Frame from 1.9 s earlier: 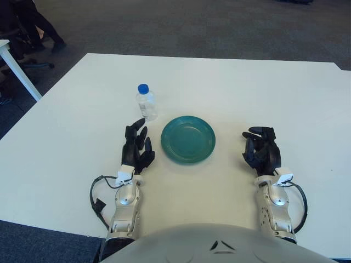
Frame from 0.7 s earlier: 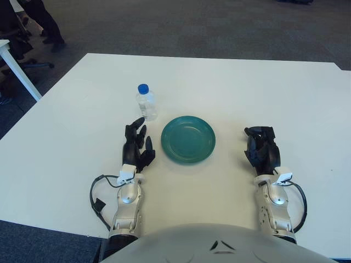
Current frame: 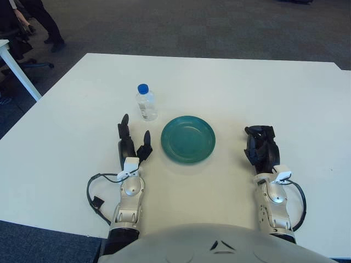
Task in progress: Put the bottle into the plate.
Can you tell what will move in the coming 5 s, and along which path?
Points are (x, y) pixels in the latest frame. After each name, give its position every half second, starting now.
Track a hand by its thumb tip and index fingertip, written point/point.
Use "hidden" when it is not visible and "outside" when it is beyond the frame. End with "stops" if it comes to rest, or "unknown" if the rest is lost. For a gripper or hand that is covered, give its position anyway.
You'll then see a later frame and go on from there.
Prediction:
clear plastic bottle with blue cap: (146, 104) (146, 104) (146, 104) (146, 104) (146, 104) (147, 102) (150, 101) (155, 100) (160, 99) stops
left robot hand: (148, 131)/(127, 115) (145, 125)/(117, 113) (149, 117)/(121, 107) (152, 111)/(123, 100) (154, 103)/(129, 90) (158, 99)/(135, 84) (163, 98)/(142, 83) (169, 98)/(153, 84) (173, 98)/(160, 84) stops

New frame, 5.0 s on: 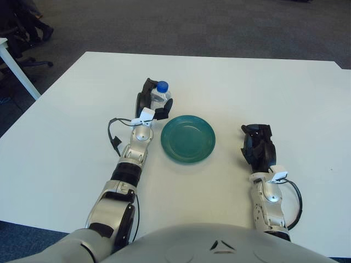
clear plastic bottle with blue cap: (161, 100) (168, 102) (175, 104) (182, 107) (188, 114) (193, 120) (192, 123) (189, 125) (186, 125) (187, 125) (189, 125)
left robot hand: (171, 100)/(159, 83) (179, 103)/(171, 84) (187, 107)/(182, 85) (194, 111)/(193, 88) (201, 118)/(201, 97) (205, 124)/(207, 104) (202, 125)/(203, 107) (198, 125)/(199, 110) (195, 125)/(195, 110) (197, 126)/(196, 110) (198, 130)/(195, 107)

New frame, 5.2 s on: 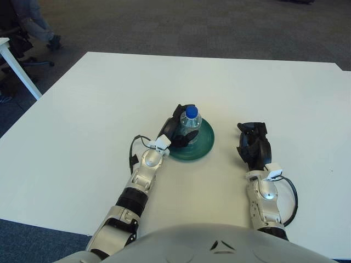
left robot hand: (197, 131)/(194, 106) (197, 129)/(191, 97) (194, 126)/(188, 91) (188, 119)/(184, 85) (177, 112)/(181, 72) (146, 109)/(151, 67) (129, 111)/(133, 74) (123, 113)/(126, 82) (138, 115)/(143, 86) (142, 115)/(149, 92) (144, 116)/(149, 94)

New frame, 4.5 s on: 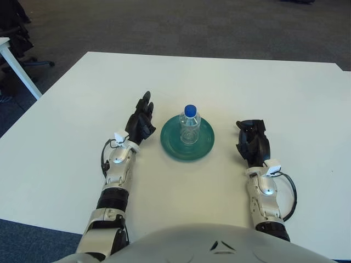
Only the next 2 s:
left robot hand: (142, 115)/(149, 92) (144, 116)/(149, 94) (146, 117)/(149, 97) (149, 118)/(149, 99) (150, 121)/(152, 96)
right robot hand: (242, 130)/(237, 123) (242, 130)/(237, 123) (243, 130)/(237, 123) (243, 130)/(237, 124) (249, 132)/(243, 126)

